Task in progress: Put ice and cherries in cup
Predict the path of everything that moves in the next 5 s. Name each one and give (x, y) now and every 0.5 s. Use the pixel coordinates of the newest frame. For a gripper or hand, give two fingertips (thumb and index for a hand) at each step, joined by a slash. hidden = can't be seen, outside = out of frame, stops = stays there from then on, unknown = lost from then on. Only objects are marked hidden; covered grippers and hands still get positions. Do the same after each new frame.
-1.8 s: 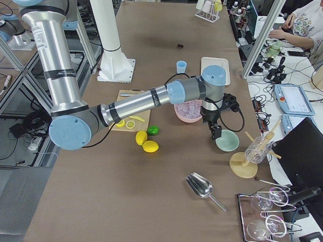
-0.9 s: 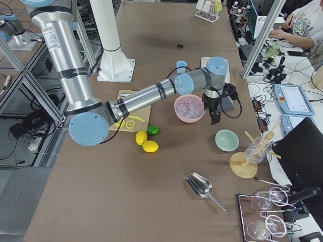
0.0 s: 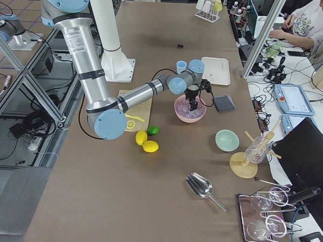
clear ice cube: (190, 113) (190, 113) (190, 113) (189, 113) (188, 112) (187, 102) (186, 79) (183, 65) (179, 61) hidden hidden
robot's right gripper: (187, 101)/(191, 111) (186, 104)/(191, 113) (186, 107)/(189, 116) (184, 109)/(188, 116) (185, 110)/(187, 113) (187, 106)/(189, 109) (190, 77)/(191, 80) (179, 60)/(180, 62) (177, 58)/(178, 61) (180, 61)/(180, 63) (182, 59)/(183, 64)

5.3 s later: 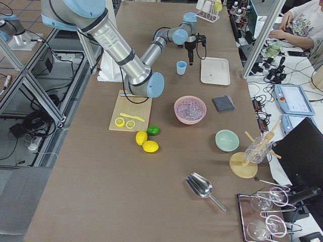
clear ice cube: (194, 114) (194, 114) (194, 114) (194, 114) (194, 114) (194, 113) (193, 105) (192, 97) (190, 88) (187, 77) (185, 66)
human hand on the right: (287, 27)/(282, 28) (284, 25)/(280, 26) (282, 22)/(278, 23) stops
robot's right gripper: (190, 57)/(191, 65) (190, 81)/(194, 90) (188, 98)/(193, 108) (189, 103)/(194, 112) (189, 106)/(194, 115) (190, 109)/(193, 114) (190, 108)/(193, 113) (192, 98)/(194, 103) (188, 69)/(190, 74) (186, 58)/(187, 63) (184, 59)/(185, 63)

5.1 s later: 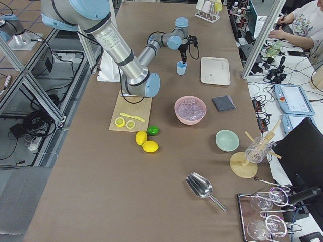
human hand on the right: (282, 22)/(278, 23) (282, 22)/(278, 23) (282, 22)/(278, 23) (282, 22)/(278, 23) (282, 22)/(278, 23) (282, 22)/(278, 23) (282, 22)/(278, 23) (283, 23)/(279, 24) (285, 25)/(280, 26) (287, 27)/(282, 28) (287, 29)/(282, 29)
robot's left gripper: outside outside outside (191, 17)/(189, 21) (187, 33)/(185, 38) (184, 39)/(183, 44) (182, 42)/(181, 47) (181, 44)/(180, 49) (180, 45)/(180, 49) (180, 47)/(180, 48) (182, 43)/(182, 44)
robot's right gripper: (183, 59)/(184, 63) (182, 57)/(184, 64) (192, 57)/(195, 66) (206, 84)/(213, 94) (205, 120)/(215, 133) (193, 134)/(204, 148) (193, 134)/(204, 147) (193, 132)/(204, 145) (194, 131)/(204, 145) (192, 133)/(202, 147) (190, 135)/(200, 149)

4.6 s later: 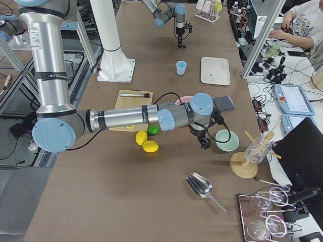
pair of dark cherries: (182, 46) (186, 44) (189, 43) (187, 51) (184, 57) (181, 60) (181, 63) (182, 65) stops
robot's left gripper: (180, 46)/(180, 47) (183, 42)/(183, 43) (188, 45)/(188, 45) (187, 53)/(187, 54) (183, 59)/(183, 59) (180, 62)/(180, 62) (180, 60)/(179, 63) (185, 47)/(185, 50) (192, 29)/(191, 33) (194, 5)/(192, 10) outside/(186, 3)
robot's right gripper: (192, 133)/(202, 147) (190, 136)/(199, 150) (188, 138)/(198, 152) (188, 139)/(197, 153) (189, 139)/(198, 153) (189, 140)/(198, 154) (188, 141)/(197, 155) (188, 141)/(197, 155) (189, 141)/(198, 155) (190, 138)/(199, 152) (189, 137)/(199, 151)

